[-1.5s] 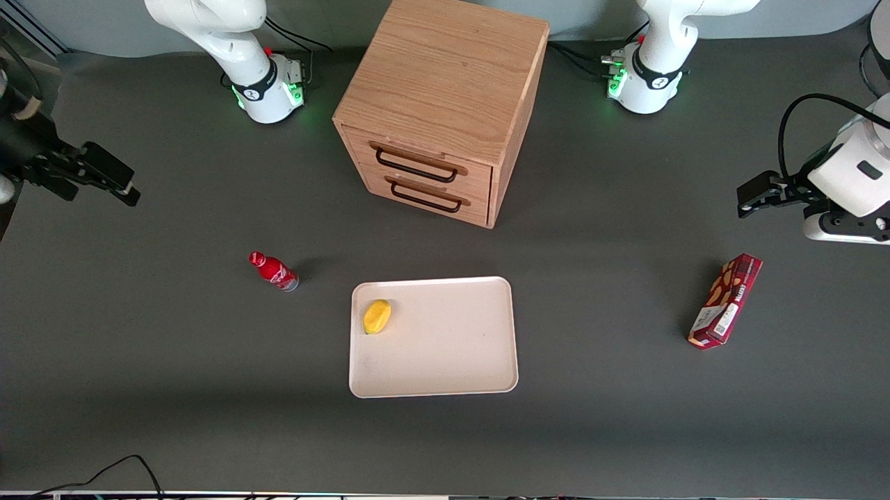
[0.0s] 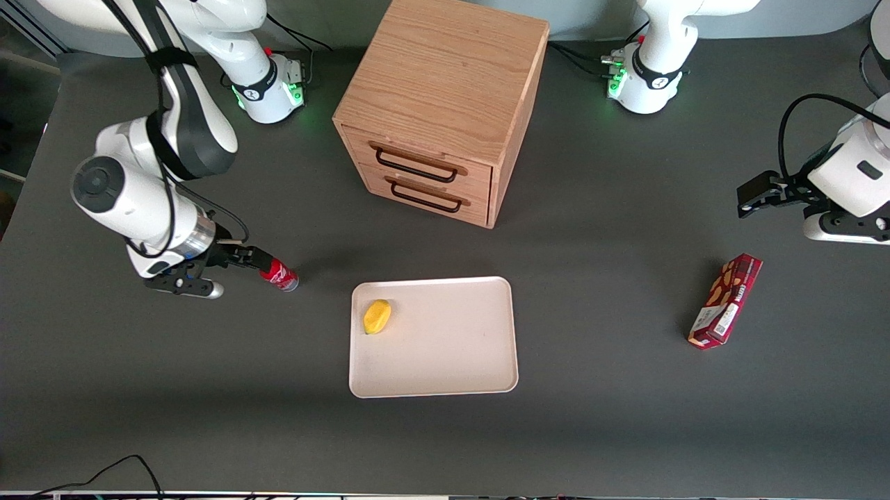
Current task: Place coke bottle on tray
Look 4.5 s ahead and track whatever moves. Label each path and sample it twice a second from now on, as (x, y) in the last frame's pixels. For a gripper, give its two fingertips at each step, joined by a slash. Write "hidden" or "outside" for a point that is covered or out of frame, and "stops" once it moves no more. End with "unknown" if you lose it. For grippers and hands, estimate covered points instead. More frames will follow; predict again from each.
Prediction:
red coke bottle: (275, 272) (275, 272) (271, 274) (242, 269) (246, 291) (337, 350) (368, 362) (370, 368) stops
gripper: (228, 265)/(268, 270) (245, 262)/(281, 267) (258, 265)/(271, 267) (209, 256)/(224, 258) (200, 264)/(218, 264) (319, 349)/(333, 350) (348, 354)/(361, 356) (340, 364)/(359, 368) (261, 326)/(309, 332) (97, 205)/(153, 210)

